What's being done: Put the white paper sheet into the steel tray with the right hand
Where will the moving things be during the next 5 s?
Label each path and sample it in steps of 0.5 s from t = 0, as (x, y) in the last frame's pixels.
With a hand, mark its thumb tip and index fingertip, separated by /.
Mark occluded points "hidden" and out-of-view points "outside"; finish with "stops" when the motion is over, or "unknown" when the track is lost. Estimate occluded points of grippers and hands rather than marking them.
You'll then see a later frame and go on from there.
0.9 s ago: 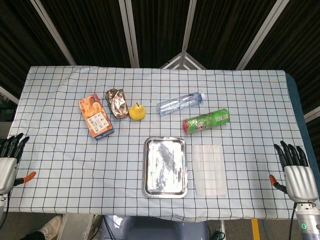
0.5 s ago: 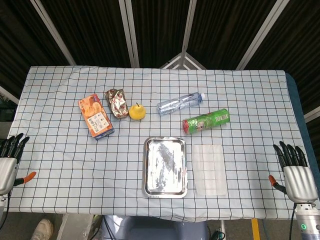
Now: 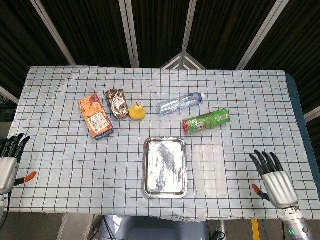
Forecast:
white paper sheet: (210, 170) (210, 170) (210, 170) (210, 170) (209, 169) (207, 170) (191, 173) (164, 173) (162, 167) (169, 167) (172, 167)
right robot hand: (253, 185)/(250, 155) (230, 203)/(220, 185) (226, 199)/(217, 180) (226, 196)/(218, 178) (222, 190)/(221, 187) (215, 186)/(214, 184) (194, 178)/(193, 176) (168, 171)/(166, 170) (170, 175)/(168, 174) (178, 183)/(177, 181) (181, 187)/(179, 184)

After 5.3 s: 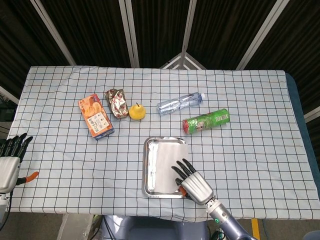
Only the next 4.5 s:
right robot hand: (180, 187)/(178, 185) (178, 187)/(177, 185) (178, 190)/(175, 187) (177, 188)/(171, 181) (184, 186)/(166, 167) (194, 182)/(178, 164) (187, 184)/(174, 169) (187, 184)/(174, 167) (186, 184)/(173, 168) (186, 184)/(169, 164)

